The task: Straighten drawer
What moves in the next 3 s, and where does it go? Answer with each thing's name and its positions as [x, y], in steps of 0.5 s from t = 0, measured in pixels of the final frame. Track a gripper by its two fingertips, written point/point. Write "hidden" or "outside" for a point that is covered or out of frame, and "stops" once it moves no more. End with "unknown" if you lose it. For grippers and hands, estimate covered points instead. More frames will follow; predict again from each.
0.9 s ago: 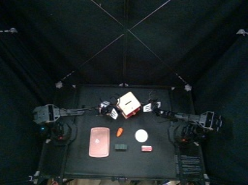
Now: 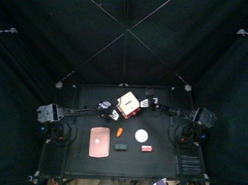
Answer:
wooden box with red drawer: [128, 105] [130, 105] [133, 106] [135, 107] [137, 108] stops
robot's left gripper: [123, 112]/[124, 113] [124, 111]/[125, 111] [127, 109]/[127, 110] [127, 108]/[128, 108] [129, 108]/[129, 108] [129, 106]/[130, 107] [128, 117]/[128, 118]
robot's right gripper: [137, 101]/[144, 99] [137, 101]/[144, 99] [139, 104]/[146, 102] [142, 110]/[148, 108] [144, 112]/[149, 110] stops

